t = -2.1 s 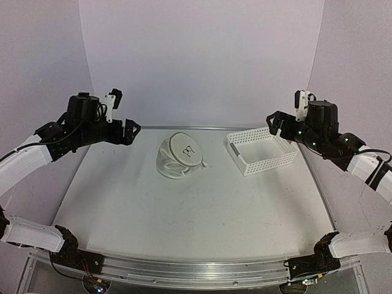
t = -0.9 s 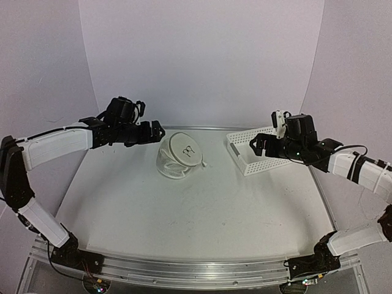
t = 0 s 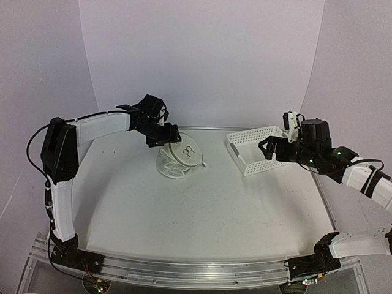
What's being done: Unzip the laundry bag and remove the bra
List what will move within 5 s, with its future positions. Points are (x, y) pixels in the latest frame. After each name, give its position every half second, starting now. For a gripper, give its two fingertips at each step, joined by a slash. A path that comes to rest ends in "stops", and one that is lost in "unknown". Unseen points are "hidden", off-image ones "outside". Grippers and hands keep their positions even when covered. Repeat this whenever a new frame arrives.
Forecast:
white mesh laundry bag: (179, 156) (178, 157) (177, 160) (177, 171) (185, 184) (188, 187) (194, 186) (199, 179) (197, 165) (187, 159) (176, 159)
robot's left gripper: (164, 144)/(180, 141) (170, 148)/(178, 146) (171, 156)/(172, 156) (172, 161)/(172, 161) (172, 173)/(172, 173) (175, 175)/(175, 175) (176, 174)/(176, 174) (167, 162)/(174, 162) (157, 163)/(166, 158) (158, 161)/(163, 149) (160, 160)/(161, 152)
robot's right gripper: (260, 144)/(281, 147) (259, 147)/(280, 149) (251, 151)/(270, 152) (231, 161)/(247, 158) (214, 170)/(227, 169) (201, 176)/(208, 176) (204, 175)/(204, 175) (210, 168)/(210, 168) (207, 152)/(208, 152) (194, 145)/(194, 146) (185, 146)/(185, 146)

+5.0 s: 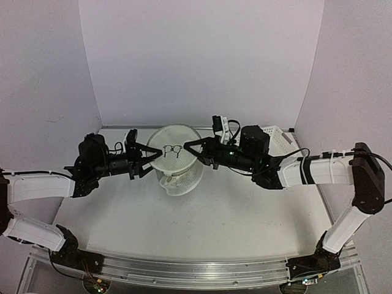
white mesh laundry bag: (176, 159) (173, 159) (162, 165) (162, 171) (161, 172) (161, 173) stops
robot's left gripper: (160, 160)/(161, 152) (160, 154)/(160, 154) (155, 153)/(155, 153) (155, 158)/(155, 158) (154, 160)/(154, 160) (154, 160)/(154, 160) (155, 161)/(155, 160) (155, 161)/(155, 161) (155, 161)/(155, 161) (155, 164)/(155, 164) (155, 164)/(155, 164)
robot's right gripper: (185, 146)/(185, 146) (184, 145)/(185, 148) (191, 169)/(201, 174) (178, 169)/(190, 173) (165, 179)/(177, 182) (160, 180)/(172, 183) (161, 183)/(171, 185) (164, 185)/(169, 186) (167, 186)/(168, 186) (169, 187)/(175, 188) (165, 186)/(172, 188)

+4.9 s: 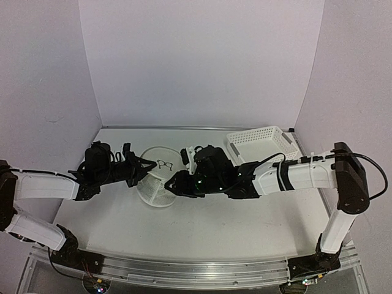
white mesh laundry bag: (162, 176) (162, 176) (161, 175) (162, 175) (164, 178) (169, 182) (173, 183) (180, 188) (190, 186) (195, 184) (186, 185)
robot's left gripper: (155, 164)/(155, 164) (155, 164)/(155, 164) (155, 164)/(155, 164) (155, 165)/(155, 164) (157, 167)/(157, 167) (162, 170)/(162, 170) (166, 173)/(166, 173) (170, 178)/(170, 178) (181, 174)/(181, 174) (181, 165)/(182, 161) (164, 162)/(171, 154)
robot's right gripper: (166, 187)/(172, 188) (164, 187)/(171, 189) (165, 186)/(172, 188) (168, 187)/(168, 187) (174, 192)/(175, 192) (181, 197)/(182, 197) (189, 202)/(189, 202) (206, 202)/(207, 202) (211, 203)/(212, 202) (212, 200)/(212, 200) (201, 196)/(202, 196)

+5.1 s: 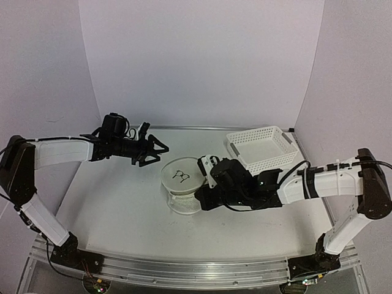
white mesh laundry bag: (184, 185) (180, 185) (179, 185) (178, 185) (179, 185) (180, 187) (183, 187) (187, 183) (192, 177) (196, 174) (195, 177)
robot's left gripper: (160, 158)/(168, 150) (147, 174)/(156, 163) (155, 186)/(162, 171) (161, 192)/(168, 177) (165, 193)/(169, 183) (169, 188)/(169, 188) (171, 188)/(171, 188) (176, 182)/(176, 182) (181, 172)/(181, 172) (182, 167)/(182, 166) (169, 162)/(176, 157)
robot's right gripper: (196, 195)/(197, 195) (181, 195)/(181, 195) (173, 192)/(174, 192) (169, 191)/(170, 191) (169, 192)/(170, 192) (176, 199)/(176, 199) (193, 201)/(194, 200) (210, 194)/(210, 193) (219, 186)/(219, 185) (209, 192)/(210, 192) (197, 197)/(198, 197)

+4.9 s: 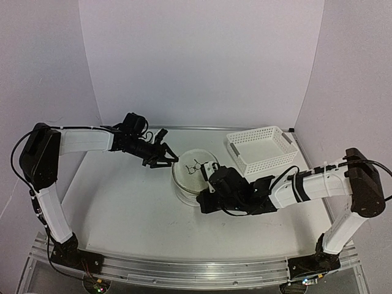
white mesh laundry bag: (195, 177) (191, 176) (190, 176) (189, 178) (188, 178) (189, 179) (193, 177) (197, 172) (191, 174) (185, 174) (183, 174)
robot's left gripper: (172, 164)/(178, 160) (159, 165)/(168, 158) (162, 183)/(169, 171) (170, 182)/(175, 171) (175, 177)/(175, 177) (176, 178)/(176, 177) (179, 177)/(179, 176) (181, 168)/(181, 167) (175, 161)/(176, 160) (167, 154)/(171, 151) (148, 147)/(160, 139)
robot's right gripper: (198, 198)/(199, 198) (187, 189)/(188, 189) (178, 184)/(179, 184) (174, 185)/(175, 185) (176, 189)/(177, 189) (195, 190)/(196, 190) (220, 183)/(221, 182) (225, 178)/(225, 178) (208, 189)/(209, 189) (191, 188)/(192, 188) (186, 185)/(187, 185)

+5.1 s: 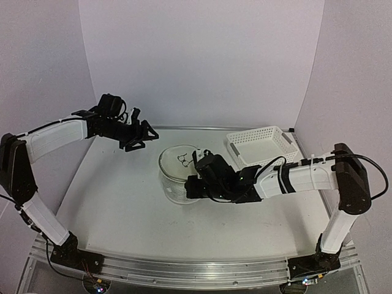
white mesh laundry bag: (183, 174) (183, 174) (183, 174) (184, 174) (186, 175) (188, 177) (193, 174) (196, 171) (196, 173) (191, 178) (189, 179)
robot's left gripper: (146, 146)/(158, 137) (149, 174)/(159, 161) (166, 183)/(175, 169) (173, 181)/(178, 172) (178, 173)/(178, 172) (180, 173)/(180, 172) (185, 166)/(185, 166) (187, 165)/(187, 165) (184, 162)/(184, 162) (171, 157)/(174, 154) (158, 156)/(168, 150)
robot's right gripper: (186, 186)/(187, 186) (184, 184)/(185, 184) (184, 183)/(185, 183) (186, 187)/(187, 187) (188, 185)/(189, 185) (197, 186)/(198, 185) (215, 180)/(216, 179) (225, 175)/(226, 175) (220, 184)/(220, 183) (204, 194)/(205, 194) (194, 189)/(195, 189)

